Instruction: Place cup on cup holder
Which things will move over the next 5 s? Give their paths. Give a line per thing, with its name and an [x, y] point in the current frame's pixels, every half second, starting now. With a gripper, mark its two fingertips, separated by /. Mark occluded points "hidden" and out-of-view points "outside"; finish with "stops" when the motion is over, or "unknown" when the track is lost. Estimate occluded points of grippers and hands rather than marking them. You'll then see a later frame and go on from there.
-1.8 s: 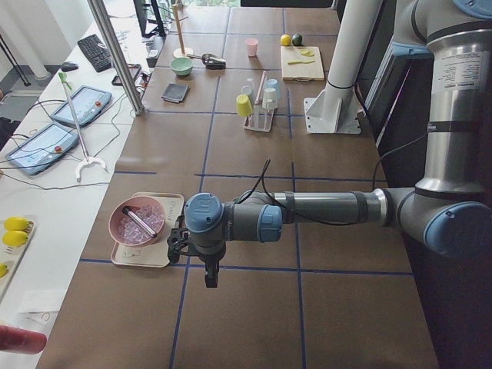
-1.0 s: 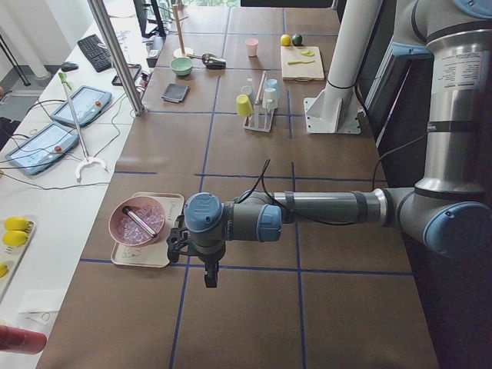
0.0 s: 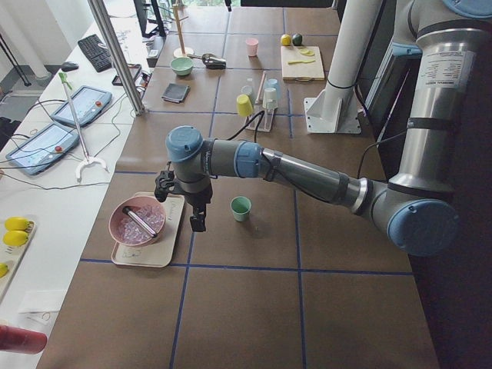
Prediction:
green cup: [241, 208] [241, 208] [241, 208] [241, 208] [241, 208] [241, 208] [241, 208] [243, 209] [245, 209] [246, 210] [239, 197]
robot's left gripper: [203, 235]/[208, 209] [206, 215]/[212, 192] [213, 204]/[219, 184] [223, 206]/[229, 188] [225, 213]/[231, 194] [226, 217]/[232, 198] [231, 218]/[237, 200] [237, 222]/[243, 204] [242, 223]/[247, 205] [245, 224]/[250, 207] [250, 220]/[253, 207]
robot's right gripper: [232, 10]/[232, 3] [224, 21]/[225, 15] [228, 34]/[229, 27] [236, 42]/[237, 34] [242, 45]/[243, 37] [246, 47]/[246, 40] [247, 49]/[247, 41] [250, 52]/[249, 44] [255, 55]/[254, 48] stops

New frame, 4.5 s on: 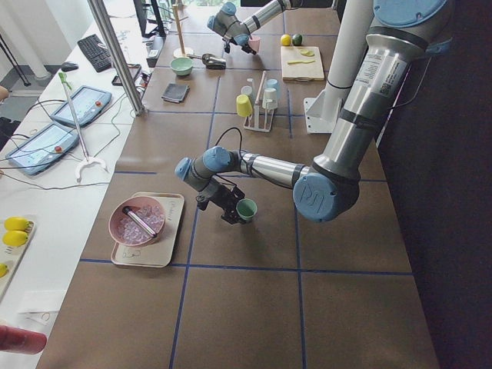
green cup: [246, 210] [238, 196] [230, 182] [222, 169] [216, 150] [209, 130] [217, 108] [235, 85] [252, 64] [270, 75] [270, 79]
pink cup: [254, 45] [250, 41] [246, 37] [243, 33] [235, 36] [227, 40] [220, 42] [214, 42] [209, 42] [216, 44] [223, 49]
robot's left gripper: [245, 224]/[250, 207] [250, 219]/[253, 206] [240, 205]/[244, 191] [218, 178]/[226, 166] [207, 148]/[219, 138] [198, 125]/[212, 118] [203, 99]/[217, 95] [227, 71]/[241, 68] [251, 66]/[265, 63] [262, 75]/[276, 71] [266, 80]/[280, 76]
robot's right gripper: [257, 53]/[256, 48] [255, 51]/[254, 46] [248, 45]/[247, 40] [244, 42]/[242, 38] [235, 43]/[230, 40] [228, 48]/[221, 47] [222, 52]/[212, 51] [215, 50]/[204, 48] [214, 49]/[202, 47] [216, 47]/[205, 46] [226, 42]/[214, 44]

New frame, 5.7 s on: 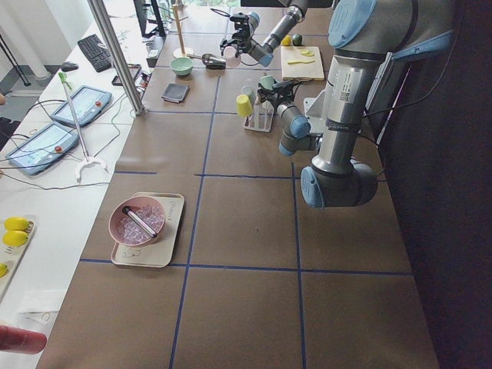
green cup: [268, 84] [266, 86] [265, 88] [267, 90] [268, 98] [268, 107] stops
pink cup: [231, 57] [240, 64] [248, 72] [250, 73] [250, 74] [250, 74] [250, 78] [250, 83] stops
robot's left gripper: [260, 84]/[272, 81] [258, 86]/[270, 82] [259, 89]/[271, 85] [260, 91]/[272, 87] [259, 92]/[272, 88] [257, 92]/[274, 87] [246, 81]/[264, 75] [220, 75]/[237, 70] [205, 91]/[221, 85] [205, 119]/[222, 110] [210, 150]/[222, 135]
robot's right gripper: [235, 56]/[222, 54] [247, 67]/[234, 66] [254, 72]/[241, 72] [256, 74]/[243, 73] [255, 74]/[243, 74] [255, 75]/[242, 75] [259, 75]/[241, 74] [255, 73]/[238, 72] [242, 73]/[226, 71] [229, 75]/[214, 71] [219, 78]/[206, 72]

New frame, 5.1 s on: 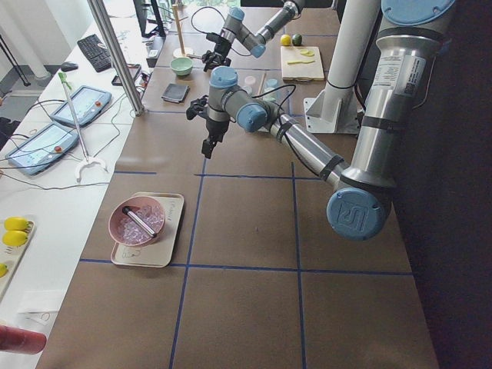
robot's left gripper: [209, 157]/[220, 142] [214, 201]/[220, 183] [213, 240]/[219, 216] [215, 282]/[216, 253] [210, 286]/[210, 256] [209, 277]/[208, 247] [219, 268]/[219, 240] [223, 266]/[225, 238] [225, 268]/[229, 240] [227, 275]/[232, 246] [229, 281]/[233, 252]
robot's right gripper: [218, 78]/[205, 72] [215, 74]/[205, 66] [212, 63]/[205, 54] [219, 57]/[214, 49] [226, 47]/[223, 41] [228, 36]/[228, 30] [237, 22]/[236, 17] [248, 10]/[248, 5] [254, 7]/[255, 0] stops

